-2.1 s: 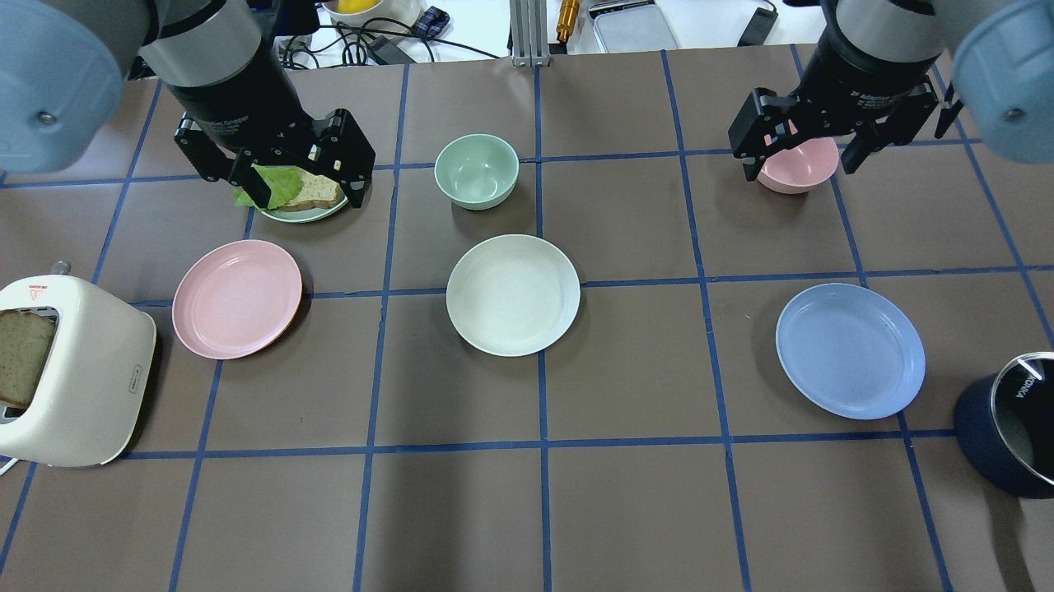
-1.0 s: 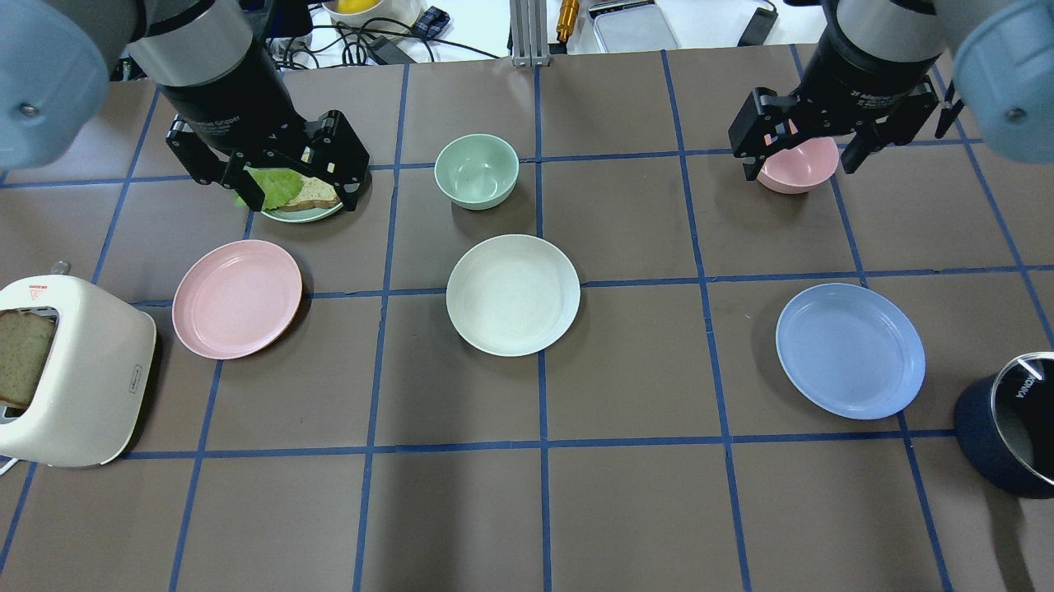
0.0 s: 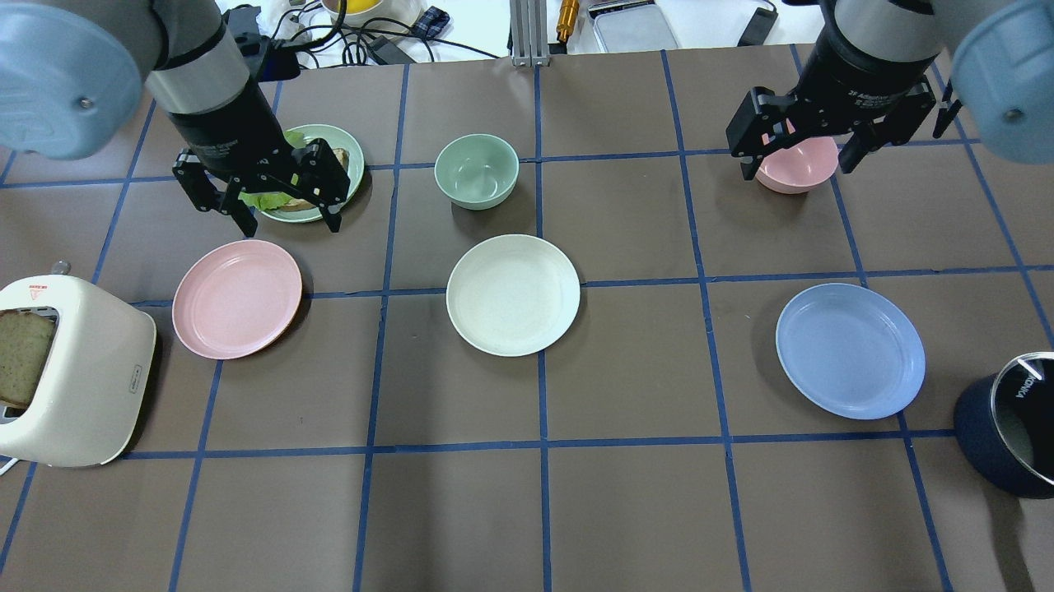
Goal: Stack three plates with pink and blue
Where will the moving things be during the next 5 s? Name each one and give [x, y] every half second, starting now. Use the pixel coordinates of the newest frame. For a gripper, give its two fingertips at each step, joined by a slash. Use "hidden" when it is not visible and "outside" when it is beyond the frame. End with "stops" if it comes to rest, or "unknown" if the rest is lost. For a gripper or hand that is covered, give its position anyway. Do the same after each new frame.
pink plate: [237, 299] [237, 299] [237, 299] [237, 299] [240, 299] [267, 293] [336, 263] [425, 270] [486, 280] [510, 292] [514, 294]
robot's left gripper: [257, 232]/[334, 227] [272, 267]/[338, 264] [277, 292]/[335, 296] [271, 307]/[309, 311] [285, 310]/[302, 312] [320, 292]/[324, 292] [393, 258]/[397, 258] [502, 260]/[505, 260] [553, 281]/[557, 282] [564, 290]/[577, 293] [520, 239]/[574, 244]

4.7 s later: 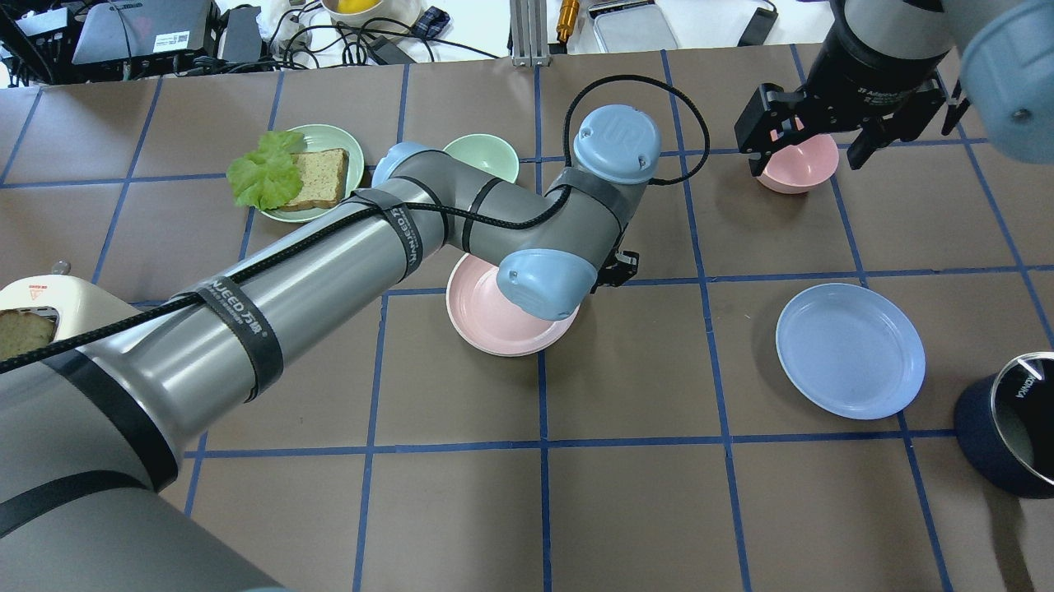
blue plate: [850, 350] [850, 350] [850, 350] [850, 350] [850, 350] [850, 350] [843, 350] [838, 350] [839, 347] [850, 325] [840, 274]
robot's left gripper: [554, 277]/[586, 283] [484, 208]/[547, 208] [395, 160]/[464, 152] [320, 169]/[402, 158] [297, 190]/[381, 182] stops
robot's right gripper: [756, 169]/[846, 163] [766, 165]/[855, 161] [852, 192]/[938, 196] [885, 281]/[957, 285] [889, 324]/[954, 326] [886, 336]/[947, 338] [893, 345]/[923, 345] [901, 350]/[904, 350] [905, 343]/[907, 343] [918, 325]/[920, 325] [915, 270]/[918, 270]

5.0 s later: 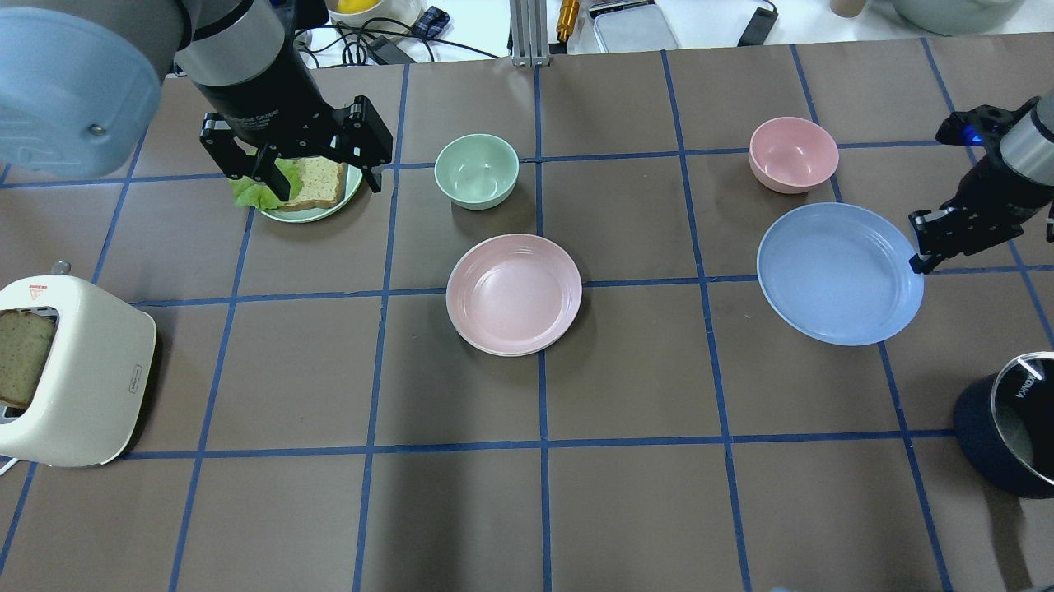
blue plate: [840, 273] [723, 243] [614, 246] [526, 254] [517, 271] [515, 287] stops
robot's right gripper: [914, 269]/[916, 269] [798, 240]/[801, 240] [659, 247]/[662, 248] [590, 265]/[592, 265] [585, 272]/[589, 273] [615, 245]/[656, 250] [702, 199]/[774, 204] [700, 200]/[785, 209] [721, 191]/[815, 194] [735, 190]/[830, 187] [741, 191]/[836, 187]

